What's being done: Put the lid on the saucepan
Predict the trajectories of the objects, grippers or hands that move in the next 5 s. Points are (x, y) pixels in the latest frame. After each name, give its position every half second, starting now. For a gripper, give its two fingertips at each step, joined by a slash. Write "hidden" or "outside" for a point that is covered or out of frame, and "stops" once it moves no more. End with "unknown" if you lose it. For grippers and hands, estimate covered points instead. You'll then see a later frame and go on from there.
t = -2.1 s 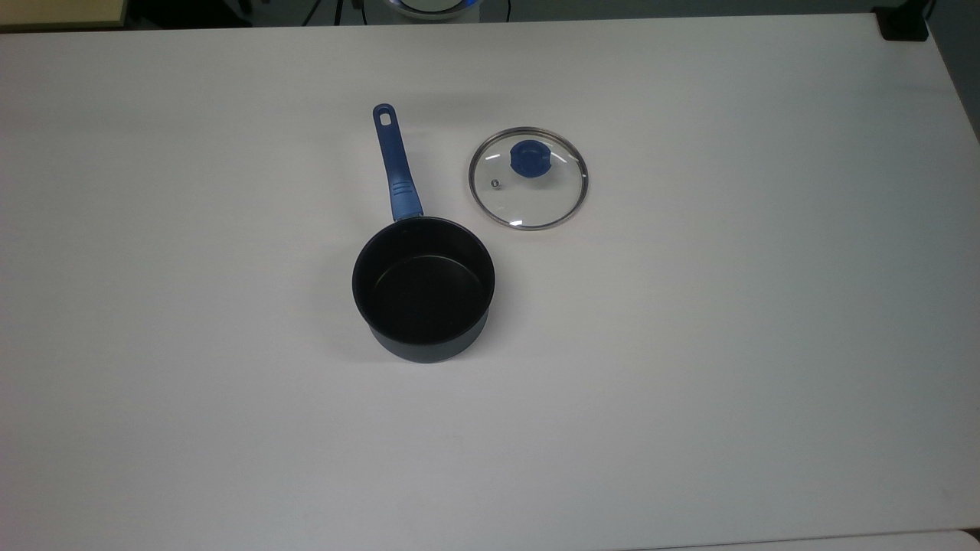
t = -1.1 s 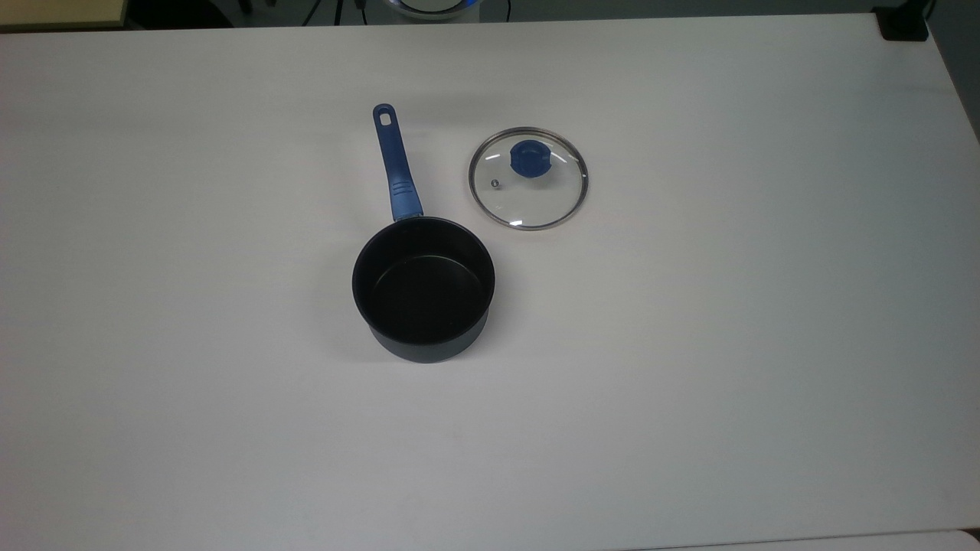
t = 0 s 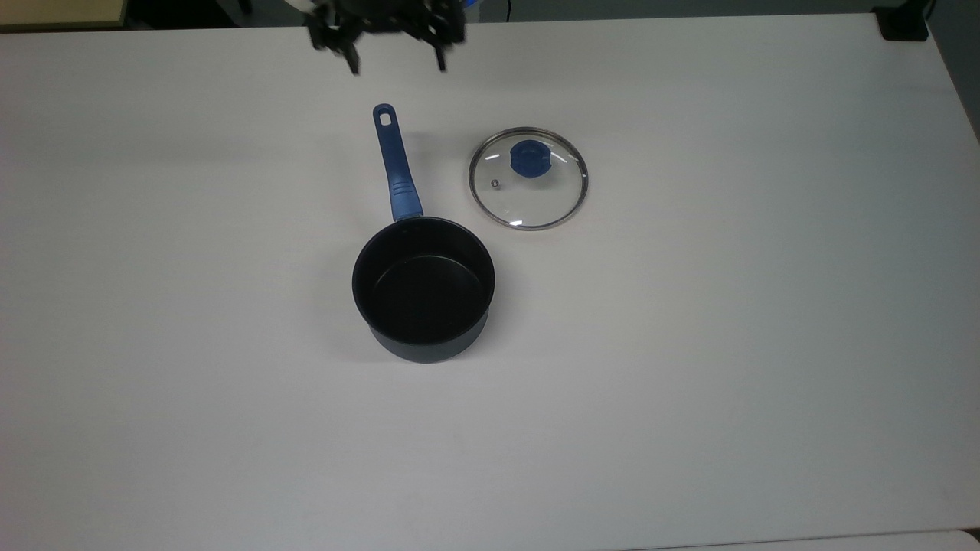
glass lid with blue knob: (528, 178) (528, 178) (528, 178) (528, 178) (530, 178) (538, 181) (537, 175) (524, 149) (500, 137) (445, 216) (425, 262)
robot gripper: (355, 73)/(443, 70) (435, 84)/(517, 76) (492, 98)/(568, 86) (504, 144)/(574, 137) (509, 167)/(572, 166) (517, 172)/(566, 172) (516, 165)/(562, 166) (499, 136)/(550, 138) (472, 121)/(526, 125) (415, 196)/(469, 207) (393, 239)/(445, 256)

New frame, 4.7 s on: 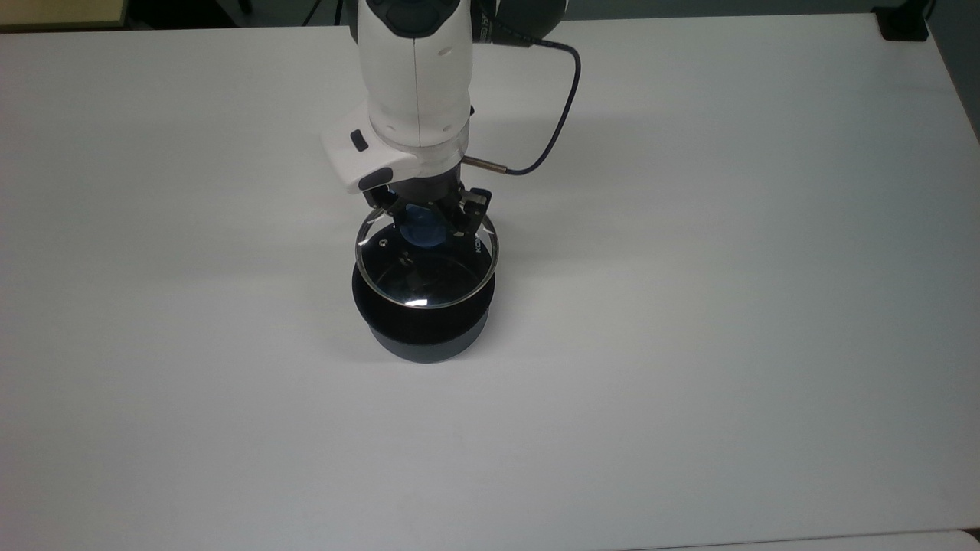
glass lid with blue knob: (427, 249) (424, 270) (433, 281) (434, 285) (433, 285) (436, 280) (433, 278) (427, 278) (425, 278) stops
robot gripper: (397, 228)/(450, 242) (391, 247)/(441, 265) (399, 258)/(448, 279) (400, 263)/(449, 285) (401, 264)/(450, 285) (405, 259)/(454, 281) (402, 257)/(451, 279) (395, 257)/(444, 279) (393, 258)/(442, 280) stops

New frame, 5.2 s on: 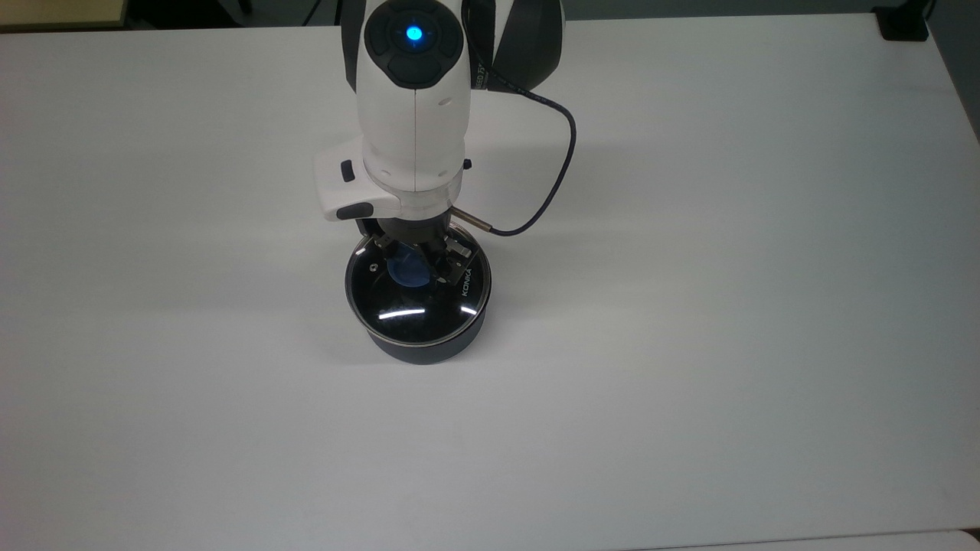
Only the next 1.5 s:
robot gripper: (384, 262)/(433, 285) (381, 261)/(437, 286) (375, 249)/(446, 277) (361, 161)/(447, 180)

